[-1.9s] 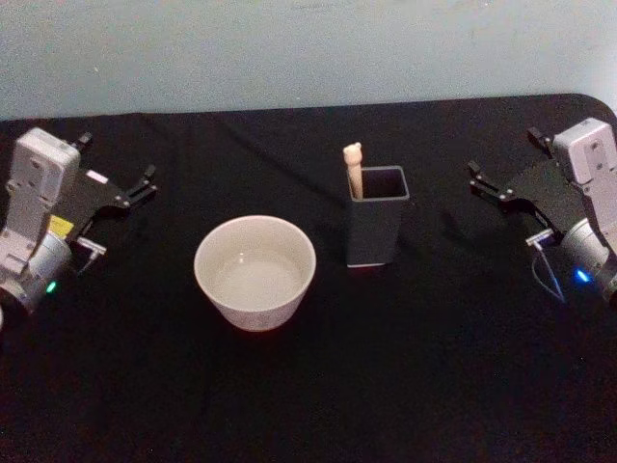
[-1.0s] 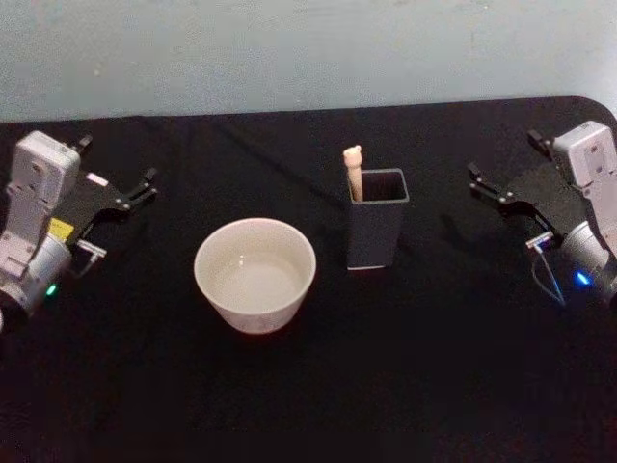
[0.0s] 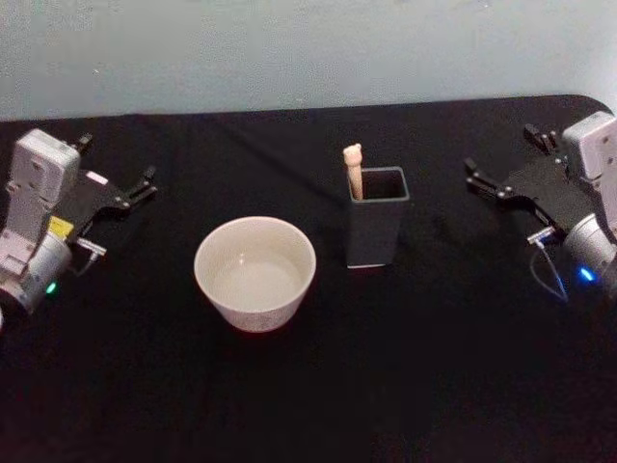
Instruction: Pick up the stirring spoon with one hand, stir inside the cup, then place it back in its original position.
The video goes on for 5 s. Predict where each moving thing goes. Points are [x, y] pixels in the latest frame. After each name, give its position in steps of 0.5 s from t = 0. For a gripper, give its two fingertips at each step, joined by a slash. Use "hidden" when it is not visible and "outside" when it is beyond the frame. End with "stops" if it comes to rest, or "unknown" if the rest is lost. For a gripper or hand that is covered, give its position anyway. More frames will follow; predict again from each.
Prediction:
metal spoon with beige bear handle: [360, 196] [360, 196] [360, 196] [360, 196] [360, 196] [360, 196] [360, 196] [360, 196] [359, 195] [359, 193] [356, 183]
robot's right gripper: [470, 158]/[526, 126] [443, 150]/[498, 119] [389, 164]/[437, 129] [353, 182]/[396, 146] [336, 172]/[379, 134] [330, 174]/[372, 137] [327, 176]/[369, 139] [331, 171]/[364, 142] [341, 163]/[356, 150] [346, 160]/[354, 153] [344, 152]/[352, 145]

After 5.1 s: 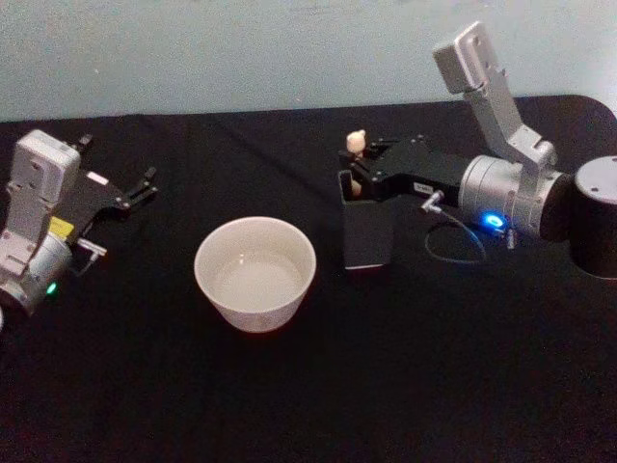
metal spoon with beige bear handle: [356, 180] [369, 144] [358, 129] [341, 118] [320, 117] [283, 155] [261, 194] [261, 228] [264, 241] [266, 243] [278, 242]
robot's right gripper: [345, 148]/[353, 141] [363, 111]/[372, 103] [382, 77]/[392, 68] [378, 54]/[388, 44] [307, 80]/[316, 70] [261, 121]/[270, 110] [252, 166]/[260, 155] [253, 200]/[261, 189] [254, 212]/[262, 202] [256, 213]/[263, 202] [267, 211]/[275, 201]

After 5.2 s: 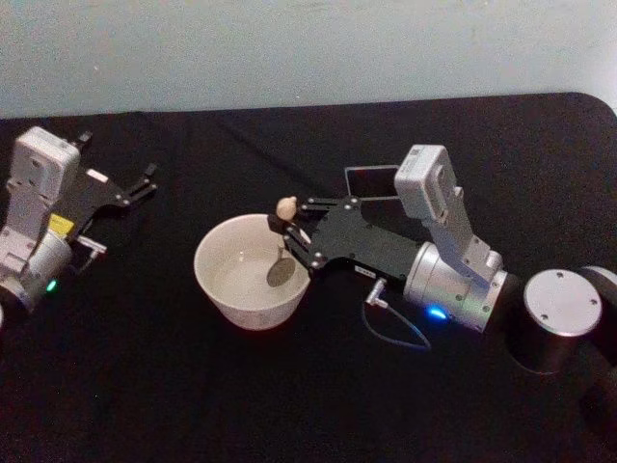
metal spoon with beige bear handle: [282, 241] [287, 253] [270, 267] [253, 267] [257, 254] [271, 243] [281, 253] [269, 263] [255, 266] [253, 246] [266, 239]
robot's right gripper: [273, 215]/[281, 205] [277, 228]/[285, 217] [258, 247]/[265, 235] [237, 247]/[244, 235] [241, 224]/[248, 213] [262, 216]/[269, 206] [273, 224]/[280, 214] [260, 243]/[267, 231] [241, 236]/[248, 225] [242, 215]/[249, 204] [255, 209]/[262, 198]

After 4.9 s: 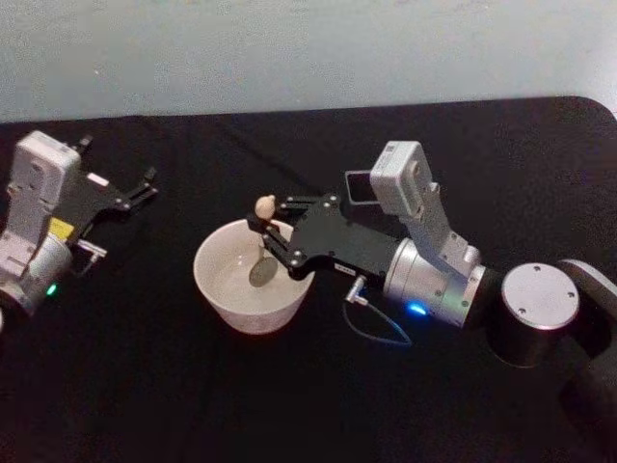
metal spoon with beige bear handle: [263, 240] [277, 238] [279, 254] [261, 266] [249, 258] [258, 242] [267, 233] [275, 200] [300, 162] [345, 140] [381, 127]
robot's right gripper: [253, 210]/[260, 199] [269, 210]/[276, 199] [269, 232]/[276, 221] [248, 242]/[256, 231] [236, 231]/[243, 220] [246, 216]/[254, 205] [256, 210]/[263, 200] [264, 170]/[272, 159] [296, 103]/[306, 92] [352, 76]/[363, 66] [385, 87]/[395, 78]

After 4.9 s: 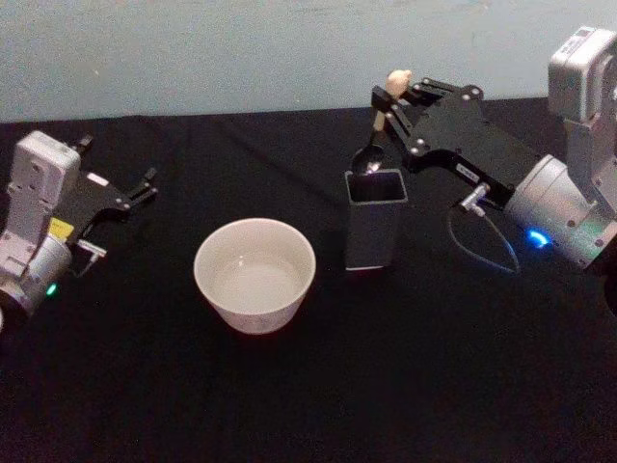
metal spoon with beige bear handle: [381, 123] [381, 144] [382, 166] [382, 185] [381, 191] [379, 198] [376, 203] [364, 199] [358, 198] stops
robot's right gripper: [381, 84]/[392, 75] [386, 102]/[396, 94] [386, 132]/[396, 125] [379, 157]/[389, 151] [376, 168]/[385, 162] [376, 172]/[385, 166] [369, 174]/[389, 161] [357, 182]/[400, 153] [354, 184]/[404, 151] [420, 108]/[483, 81] [422, 181]/[478, 158]

